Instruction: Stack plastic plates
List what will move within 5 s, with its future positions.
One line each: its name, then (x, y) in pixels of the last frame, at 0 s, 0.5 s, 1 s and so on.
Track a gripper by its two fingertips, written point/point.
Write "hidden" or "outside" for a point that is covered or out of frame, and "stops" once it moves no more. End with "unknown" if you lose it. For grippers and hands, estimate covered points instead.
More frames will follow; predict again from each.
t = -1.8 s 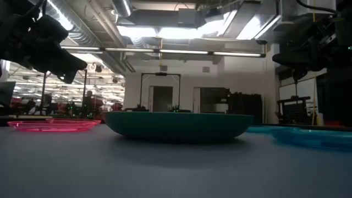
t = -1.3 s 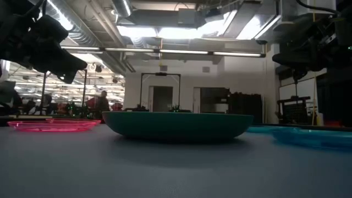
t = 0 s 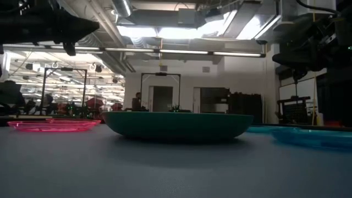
robot's left gripper: (100, 25)/(100, 25) (115, 21)/(115, 21) (123, 44)/(123, 44) (127, 64)/(131, 61) (131, 85)/(139, 81) (132, 89)/(139, 85) (125, 102)/(133, 98) (134, 115)/(142, 112) (134, 124)/(142, 122) (140, 123)/(142, 123) (148, 113)/(148, 113)

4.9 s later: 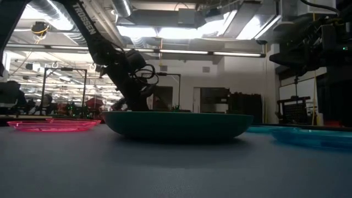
gray plate: hidden (167, 86) (169, 82) (172, 77) (172, 107) (173, 113) hidden hidden hidden hidden hidden
robot's left gripper: (147, 117)/(148, 117) (149, 90)/(149, 90) (162, 64)/(162, 63) (158, 75)/(158, 74) (159, 107)/(160, 107) (159, 110)/(162, 108) (148, 83)/(150, 78) (88, 82)/(87, 77) (1, 105)/outside outside outside

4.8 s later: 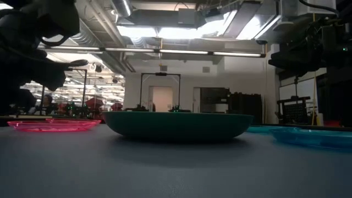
opaque pink plate: hidden (7, 130) (42, 61) (147, 23) (182, 79) (177, 107) (173, 112) (172, 115) stops
robot's left gripper: outside outside (28, 94)/(28, 93) (132, 55)/(132, 54) (156, 85)/(156, 85) (154, 109)/(154, 109) (152, 113)/(153, 112) (146, 106)/(150, 103) (120, 84)/(122, 82) (72, 99)/(69, 100) (67, 99)/(63, 99)

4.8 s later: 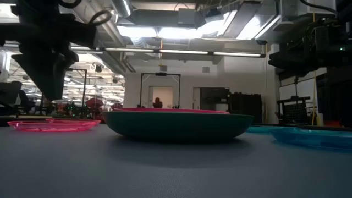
translucent pink plate: (52, 126) (52, 126) (52, 126) (53, 126) (50, 124) (50, 122) (94, 96) (135, 78) (166, 75) (177, 90) (174, 105)
robot's left gripper: (59, 99)/(54, 100) (57, 98)/(50, 99) (38, 120)/(31, 123) (45, 123)/(39, 127) (40, 131)/(36, 134) (41, 132)/(41, 132) (86, 98)/(86, 98) (134, 55)/(134, 55) (160, 64)/(160, 64) (162, 88)/(162, 88) (158, 103)/(157, 104)

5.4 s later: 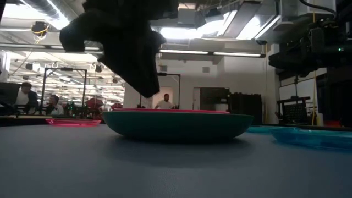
translucent pink plate: (73, 122) (73, 122) (73, 122) (73, 122) (73, 122) (77, 122) (78, 121) (114, 101) (160, 76) (186, 75) (181, 102)
robot's left gripper: (157, 94)/(151, 97) (117, 75)/(114, 76) (83, 96)/(83, 99) (77, 112)/(79, 116) (75, 119)/(76, 123) (78, 121)/(79, 125) (79, 123)/(79, 123) (101, 112)/(101, 112) (155, 61)/(155, 61) (179, 62)/(179, 62) (160, 108)/(160, 108)

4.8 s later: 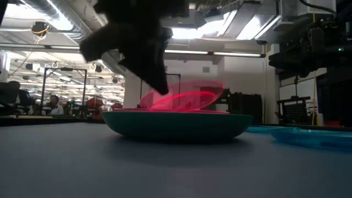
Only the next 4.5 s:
translucent pink plate: (182, 97) (178, 110) hidden hidden hidden hidden hidden hidden hidden hidden
translucent blue plate: (265, 130) (265, 130) (265, 130) (265, 130) (265, 130) (265, 130) (265, 130) (264, 129) (244, 114) (224, 98)
robot's left gripper: (166, 92)/(166, 92) (162, 109)/(159, 111) (141, 70)/(138, 72) (149, 63)/(150, 60) (145, 63)/(146, 60) (145, 63)/(146, 60) (145, 63)/(146, 60) (145, 63)/(147, 60) (145, 64)/(146, 61) (145, 66)/(147, 63)
robot's right gripper: (269, 65)/(270, 69) (269, 64)/(270, 69) (270, 65)/(268, 71) (263, 80)/(262, 85) (254, 112)/(253, 114) (252, 134)/(251, 131) (254, 137)/(253, 134) (255, 136)/(255, 136) (241, 115)/(241, 115) (224, 84)/(224, 84)

